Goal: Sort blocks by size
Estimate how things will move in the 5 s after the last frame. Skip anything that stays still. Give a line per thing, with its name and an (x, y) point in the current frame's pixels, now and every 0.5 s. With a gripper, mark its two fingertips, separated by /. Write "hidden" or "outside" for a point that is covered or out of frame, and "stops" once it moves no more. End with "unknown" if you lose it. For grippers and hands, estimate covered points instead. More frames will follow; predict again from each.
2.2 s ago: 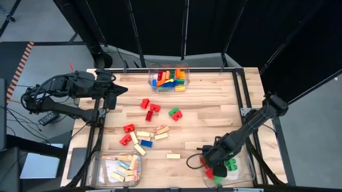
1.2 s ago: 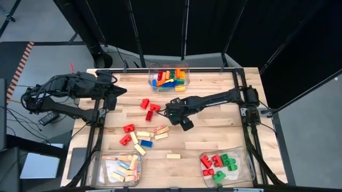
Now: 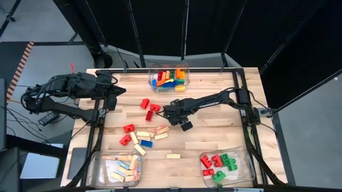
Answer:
green arch block: hidden hidden (171, 108) (171, 108) (171, 108) hidden hidden hidden (210, 125) hidden hidden
robot's right gripper: (181, 119)/(179, 115) (184, 128)/(184, 122) (219, 167)/(219, 161) (220, 178)/(220, 163) (190, 131)/(190, 118) (175, 114)/(170, 105) (172, 114)/(167, 107) (174, 116)/(171, 111) (198, 133)/(198, 126) (239, 169)/(242, 162) (239, 174)/(243, 165)

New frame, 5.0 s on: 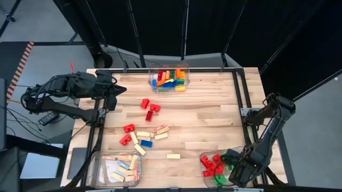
red arch block: (155, 108) (155, 108) (155, 108) (155, 108) (155, 108) (155, 108) hidden hidden hidden (215, 176) (209, 178)
robot's right gripper: (239, 174)/(243, 165) (216, 160)/(222, 149) (166, 113)/(170, 105) (155, 111)/(156, 102) (159, 113)/(159, 104) (155, 110)/(156, 104) (156, 110)/(156, 109) (172, 122)/(172, 122) (213, 160)/(214, 160) (227, 177)/(229, 172) (168, 125)/(170, 117)

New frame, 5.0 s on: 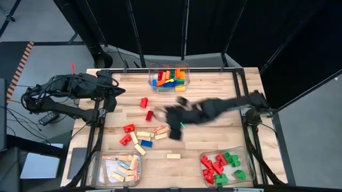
robot's right gripper: (168, 125)/(170, 117) (143, 107)/(146, 95) (138, 103)/(143, 93) (156, 112)/(162, 102) (141, 105)/(146, 95) (138, 101)/(143, 92) (139, 101)/(144, 94) (142, 110)/(144, 104) (138, 112)/(138, 106) (137, 104)/(137, 100) (141, 104)/(141, 103)

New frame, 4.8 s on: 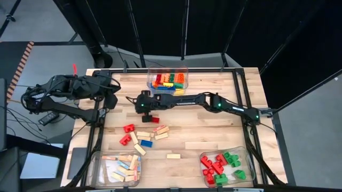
red arch block: hidden (149, 110) (171, 116) (174, 117) (174, 118) hidden hidden hidden hidden hidden hidden
dark red rectangular brick: (154, 119) (154, 119) (160, 123) stops
robot's right gripper: (139, 106)/(139, 105) (149, 109)/(149, 108) (173, 114)/(173, 113) (182, 111)/(183, 106) (180, 121)/(183, 118) (170, 123)/(175, 119) (171, 117)/(178, 113) (169, 120)/(175, 116) (180, 122)/(185, 118) (183, 126)/(186, 123) (210, 162)/(213, 158)

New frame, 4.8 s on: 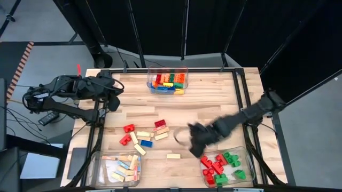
robot's right gripper: (196, 145)/(200, 141) (220, 173)/(224, 168) (198, 159)/(203, 149) (172, 132)/(175, 123) (159, 133)/(159, 123) (158, 130)/(155, 121) (152, 135)/(149, 127) (156, 130)/(155, 125) (158, 127)/(158, 127) (155, 122)/(155, 119) (159, 120)/(159, 110)

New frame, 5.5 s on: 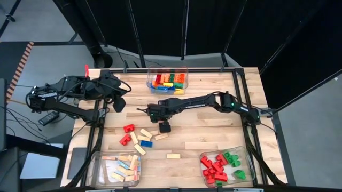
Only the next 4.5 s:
dark red rectangular brick: hidden (164, 120) (164, 118) (164, 117) (164, 117) hidden hidden (172, 78) hidden (172, 77)
plain wooden block: (164, 131) (167, 137) stops
plain wooden block: (161, 136) (162, 144) stops
robot's right gripper: (161, 124)/(161, 115) (162, 121)/(162, 118) (162, 116)/(162, 115) (163, 122)/(163, 113) (163, 122)/(164, 112) (162, 117)/(162, 113) (160, 92)/(161, 87) (164, 82)/(169, 74) (160, 121)/(159, 112) (157, 132)/(155, 124)

